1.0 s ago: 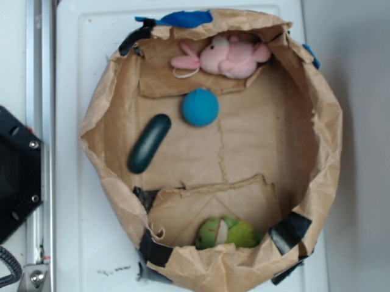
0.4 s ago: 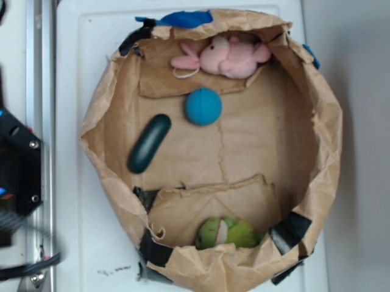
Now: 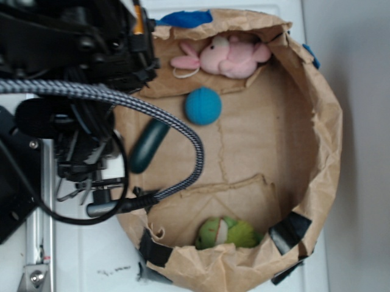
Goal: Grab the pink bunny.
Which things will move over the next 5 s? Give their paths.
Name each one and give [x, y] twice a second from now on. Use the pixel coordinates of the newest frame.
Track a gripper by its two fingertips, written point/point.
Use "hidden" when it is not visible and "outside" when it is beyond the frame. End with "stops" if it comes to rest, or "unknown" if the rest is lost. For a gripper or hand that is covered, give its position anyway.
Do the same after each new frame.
black robot gripper: [113, 163]/[116, 88] [177, 167]/[180, 90] [214, 155]/[216, 82] [229, 135]/[229, 67] [253, 125]/[252, 58] [250, 121]/[249, 54] [241, 118]/[236, 51] [238, 105]/[230, 41] [233, 97]/[228, 36] [236, 91]/[232, 38] [238, 76]/[235, 47]

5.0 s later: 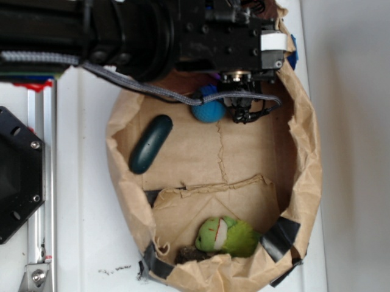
pink plush bunny: hidden hidden [233, 66] hidden hidden hidden hidden [239, 108] [239, 108] [239, 110] [240, 117]
blue ball: [208, 104] [207, 104] [200, 117] [188, 139] [178, 147] stops
black robot gripper: [238, 76]/[235, 47] [236, 76]/[234, 48] [233, 96]/[235, 70] [229, 134]/[235, 109] [224, 141]/[232, 116] [230, 140]/[239, 103] [222, 152]/[240, 85] [216, 137]/[243, 78] [227, 131]/[247, 76] [230, 133]/[249, 84] [232, 138]/[246, 96]

